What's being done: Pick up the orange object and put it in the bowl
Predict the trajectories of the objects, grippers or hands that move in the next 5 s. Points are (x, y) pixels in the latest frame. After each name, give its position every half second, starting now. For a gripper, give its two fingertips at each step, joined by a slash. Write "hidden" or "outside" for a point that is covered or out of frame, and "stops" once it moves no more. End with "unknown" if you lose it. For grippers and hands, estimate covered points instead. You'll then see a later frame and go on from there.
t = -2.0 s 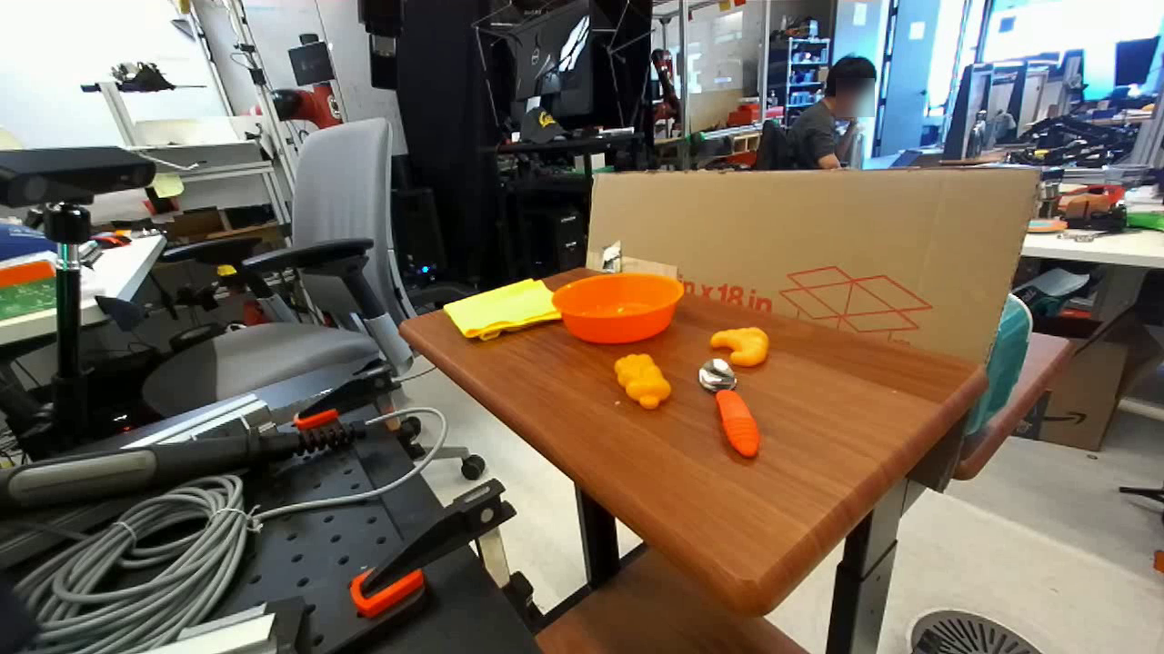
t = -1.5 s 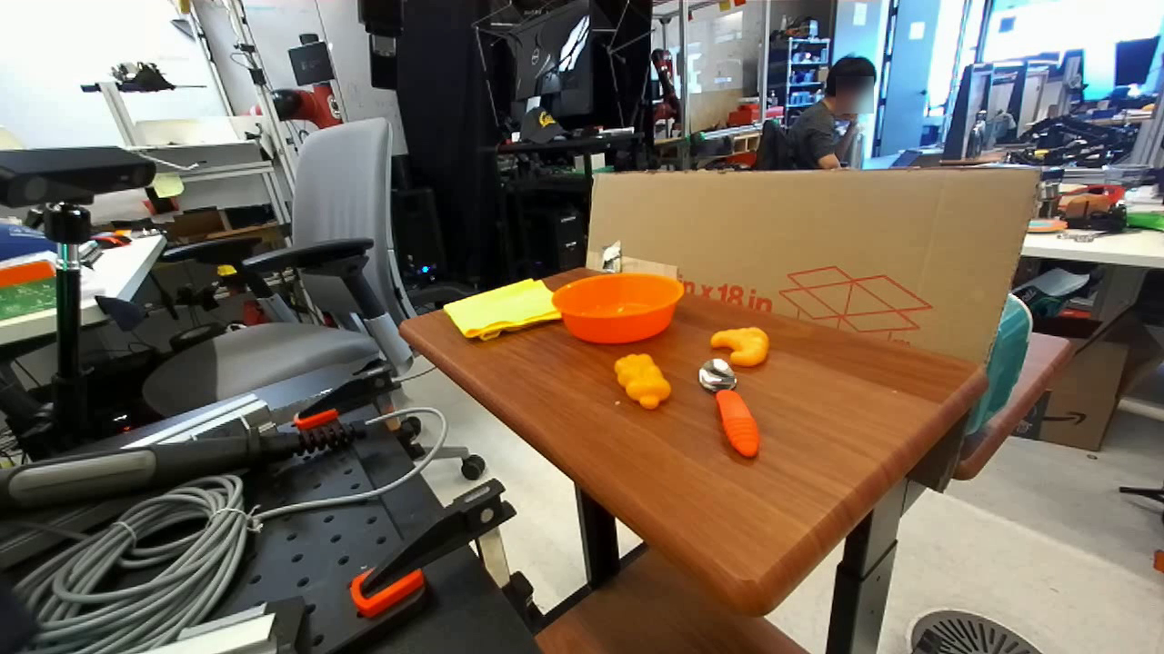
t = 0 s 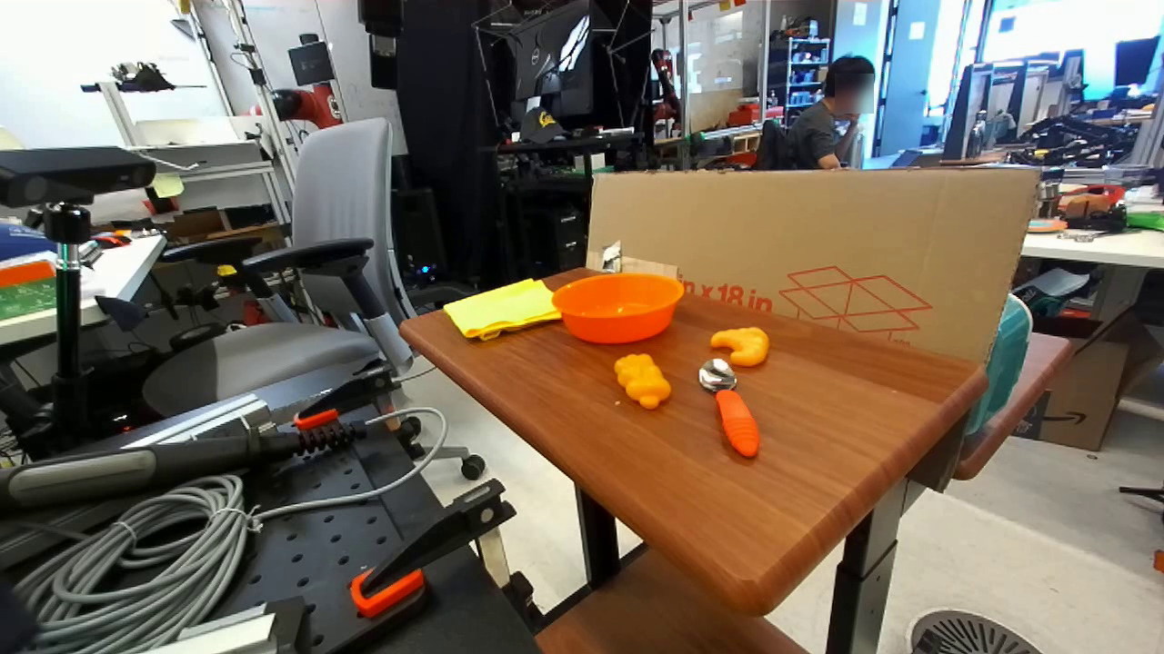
gripper: (387, 85)/(386, 76) (387, 85)/(386, 76) (425, 95)/(416, 91) (486, 120)/(452, 137) (574, 137)/(496, 176) (638, 189)/(530, 220) (653, 272)/(543, 288) (700, 336)/(582, 346) (700, 357)/(592, 366) (653, 362)/(559, 366) (656, 359)/(567, 362)

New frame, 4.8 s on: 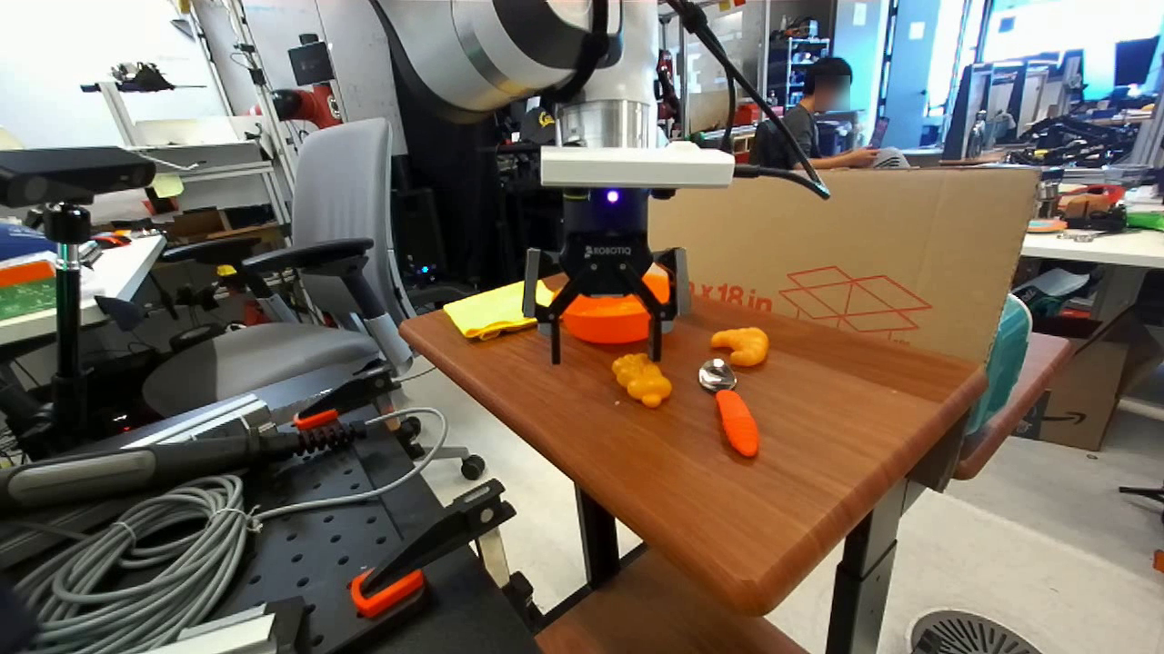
lumpy orange toy food piece: (642, 380) (642, 380) (642, 380) (642, 378) (643, 375) (634, 340) (620, 294) (607, 248) (613, 254) (620, 262) (627, 277)
gripper: (651, 359)/(560, 362) (664, 360)/(576, 363) (657, 371)/(596, 374) (651, 370)/(612, 372) (652, 369)/(613, 371) (653, 336)/(613, 339) (642, 273)/(602, 278) (620, 240)/(583, 246) (610, 225)/(576, 231) (624, 246)/(591, 249) (642, 275)/(609, 276)

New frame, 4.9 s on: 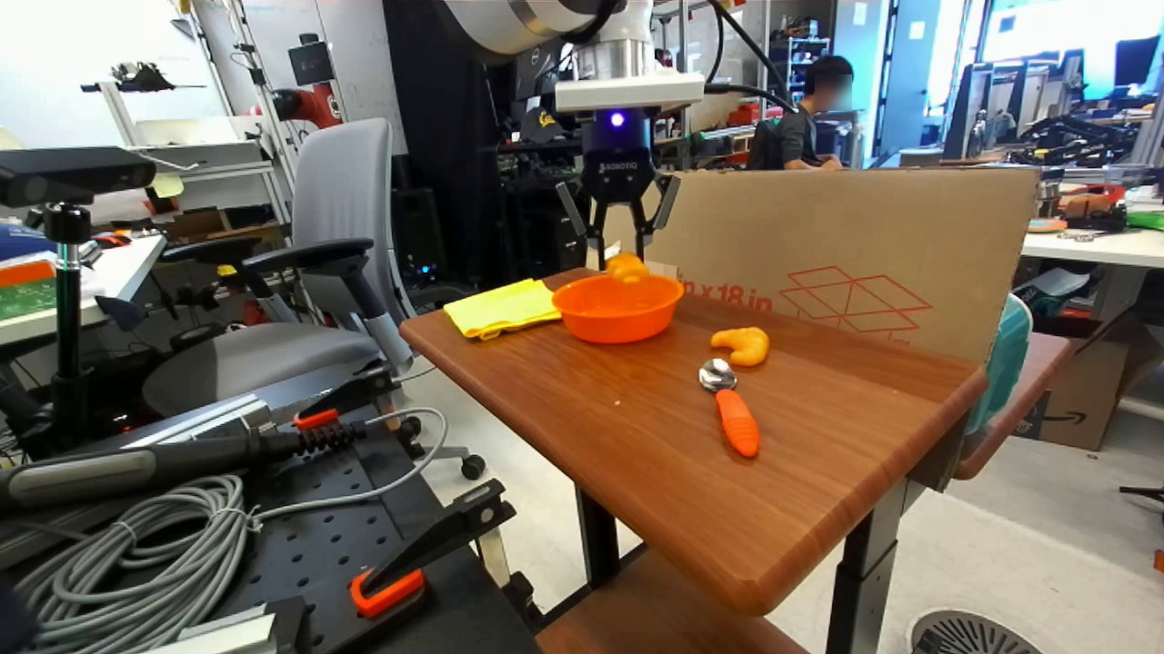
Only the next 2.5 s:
lumpy orange toy food piece: (626, 269) (626, 296) (620, 310) stops
gripper: (639, 267)/(606, 269) (642, 295)/(610, 296) (633, 315)/(602, 314) (643, 312)/(600, 313) (661, 302)/(592, 304) (663, 288)/(594, 292)

